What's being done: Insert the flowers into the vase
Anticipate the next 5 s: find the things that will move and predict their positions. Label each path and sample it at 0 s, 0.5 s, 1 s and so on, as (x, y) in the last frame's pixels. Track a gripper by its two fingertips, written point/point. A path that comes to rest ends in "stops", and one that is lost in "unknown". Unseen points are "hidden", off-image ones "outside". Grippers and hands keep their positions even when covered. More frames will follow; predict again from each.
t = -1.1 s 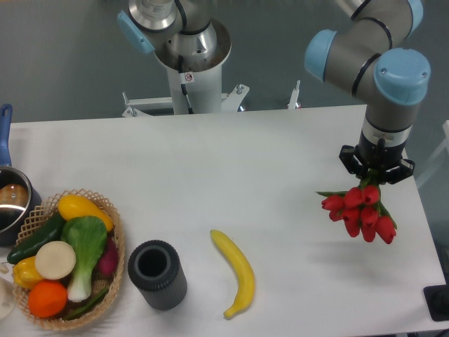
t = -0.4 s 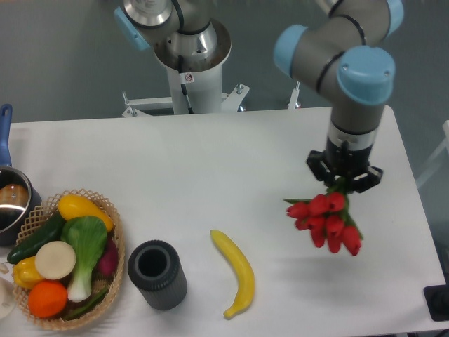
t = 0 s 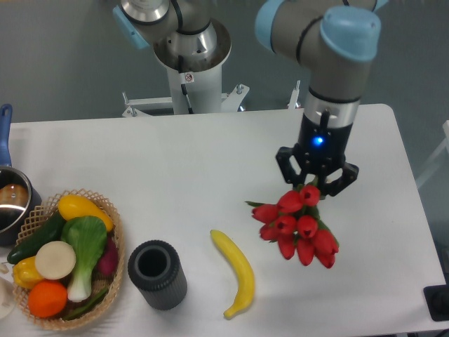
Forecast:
red tulip bouquet: (297, 223) (242, 226) (172, 239) (120, 251) (103, 263) (109, 272) (120, 273) (131, 272) (134, 256) stops
dark gray ribbed vase: (157, 275) (157, 275) (157, 275) (157, 275) (158, 275) (159, 276) (163, 276) (168, 275) stops
gripper: (303, 202)/(303, 202) (243, 218)/(243, 218) (185, 241)/(184, 240) (129, 251)/(127, 249) (117, 261)/(115, 259) (128, 269)/(123, 264) (144, 278)/(136, 269) (154, 285)/(128, 257) (168, 266)/(135, 233) (210, 254)/(174, 224) (299, 232)/(257, 211)

